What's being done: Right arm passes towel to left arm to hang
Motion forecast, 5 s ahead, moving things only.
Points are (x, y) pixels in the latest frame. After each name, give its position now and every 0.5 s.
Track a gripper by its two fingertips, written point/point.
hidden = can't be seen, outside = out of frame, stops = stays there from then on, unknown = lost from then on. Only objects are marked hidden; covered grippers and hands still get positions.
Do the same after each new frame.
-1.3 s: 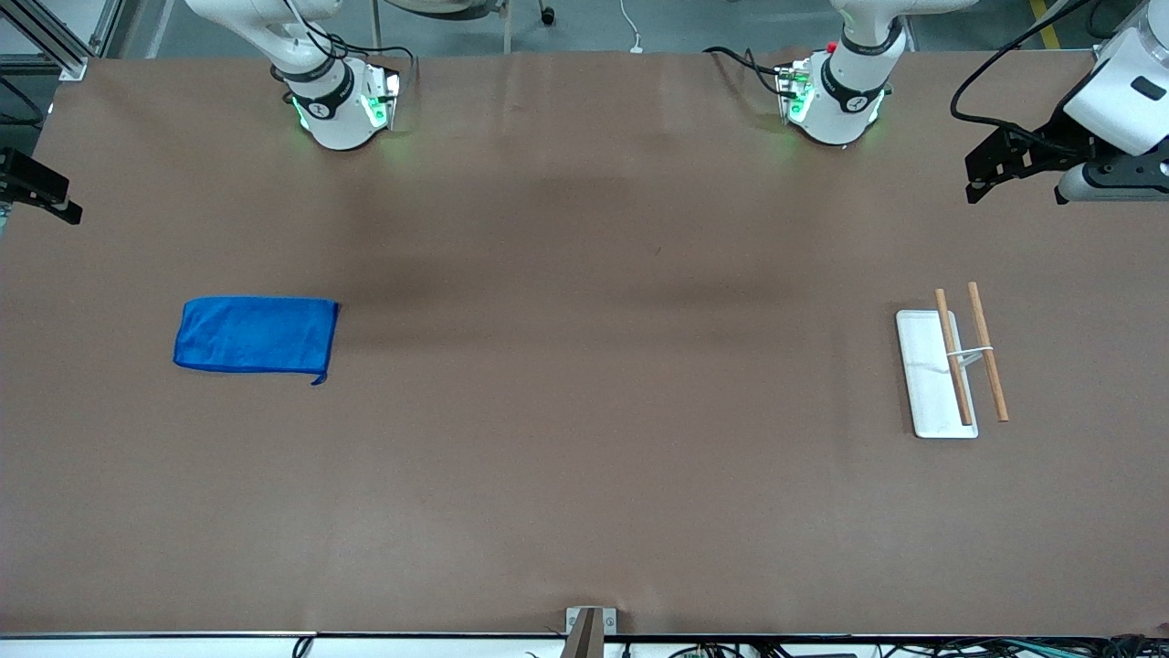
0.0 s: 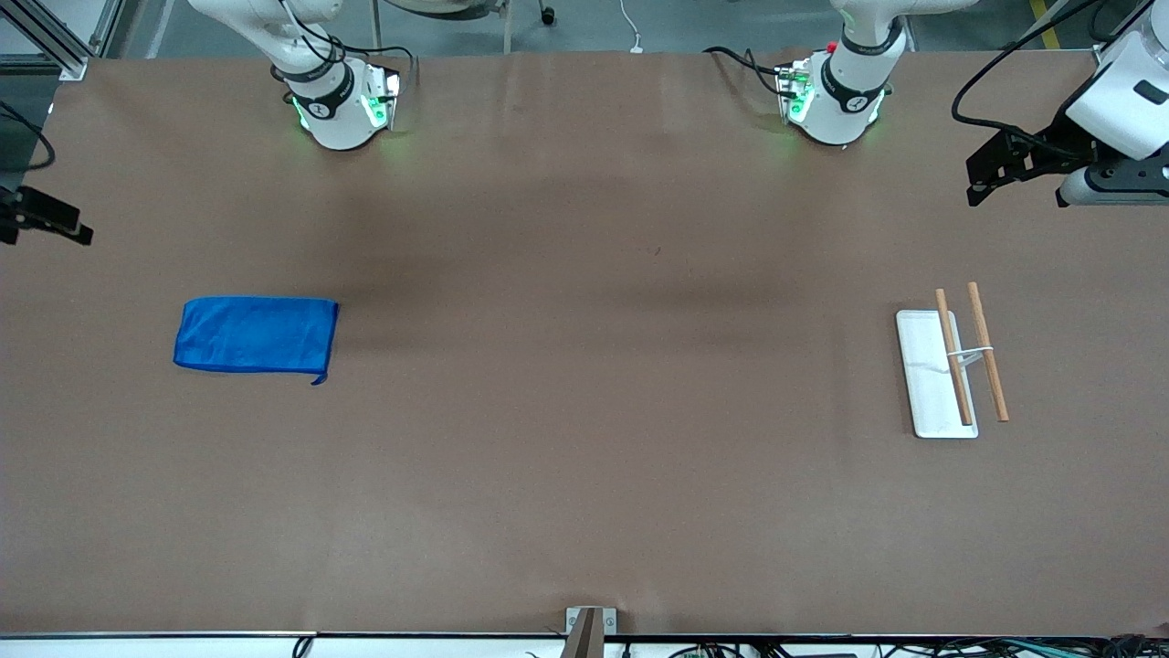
blue towel: (258, 336) (258, 336) (258, 336) (258, 336) (257, 337) (260, 335) (264, 336) (319, 338) (418, 301) (525, 257) (590, 229)
robot's left gripper: (972, 200)/(1054, 201) (970, 199)/(1051, 201) (968, 199)/(1049, 201) (968, 200)/(1049, 201) (968, 200)/(1049, 201) (968, 200)/(1049, 201) (968, 200)/(1049, 201) (967, 200)/(1048, 201) (919, 207)/(989, 216) (821, 199)/(859, 225) (784, 234)/(778, 262)
robot's right gripper: (13, 233)/(84, 234) (90, 281)/(145, 282) (170, 313)/(216, 314) (214, 323)/(257, 321) (228, 326)/(264, 324) (250, 321)/(254, 321) (249, 318)/(250, 318) (306, 322)/(307, 322) (451, 297)/(451, 297) (550, 230)/(550, 230) (595, 204)/(595, 203)

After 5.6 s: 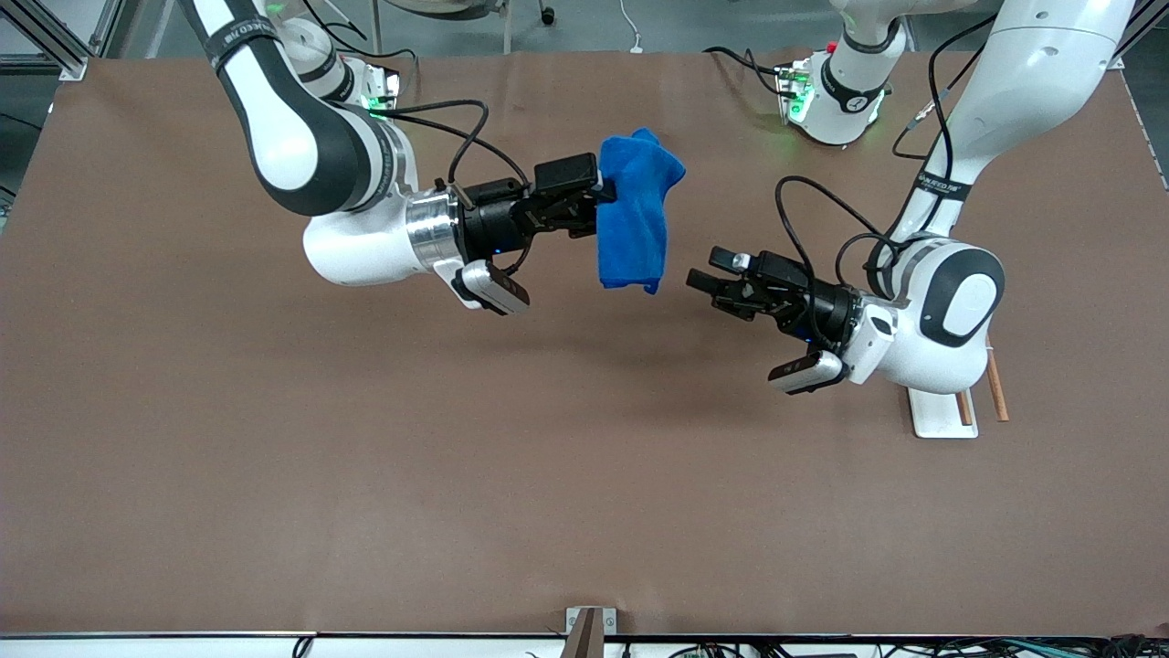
blue towel: (636, 208) (655, 216) (661, 216) (665, 219) (672, 224) (680, 269) (738, 299) (803, 326) (867, 353) (905, 361) (935, 356)
robot's left gripper: (712, 254)/(690, 275) (703, 242)/(682, 260) (697, 242)/(675, 258) (692, 246)/(681, 255) (696, 255)/(695, 256) (727, 271)/(725, 272) (777, 290)/(777, 291) (828, 319)/(829, 320) (887, 333)/(888, 334) (948, 336)/(950, 337) (997, 322)/(999, 323)
robot's right gripper: (648, 181)/(648, 181) (673, 190)/(673, 190) (676, 189)/(676, 189) (677, 189)/(677, 188) (677, 191)/(676, 188) (646, 241)/(649, 215) (495, 331)/(524, 298) (249, 363)/(300, 339) (48, 327)/(123, 307) outside/(53, 275) outside/(68, 255)

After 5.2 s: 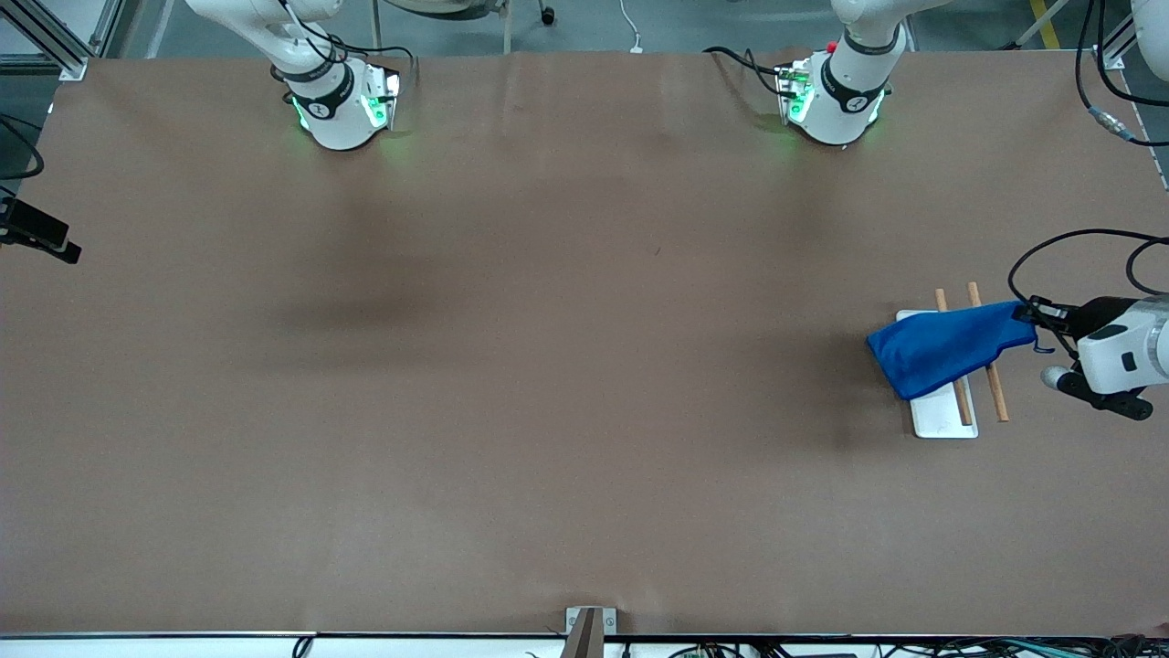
blue towel: (946, 347) (955, 345) (965, 348) (975, 351) (966, 352) (955, 354) stops
robot's left gripper: (1016, 312)/(1018, 313) (1033, 325)/(1035, 326) (1054, 339)/(1056, 340) (1068, 336)/(1070, 337) (1072, 339)/(1076, 340) (1068, 337)/(1102, 352) (1077, 339)/(1144, 358) (1077, 328)/(1156, 347) (1096, 284)/outside (1020, 230)/(1107, 237) (957, 195)/(1037, 200)
robot's right gripper: outside/(71, 254) outside/(71, 253) (15, 248)/(91, 250) stops

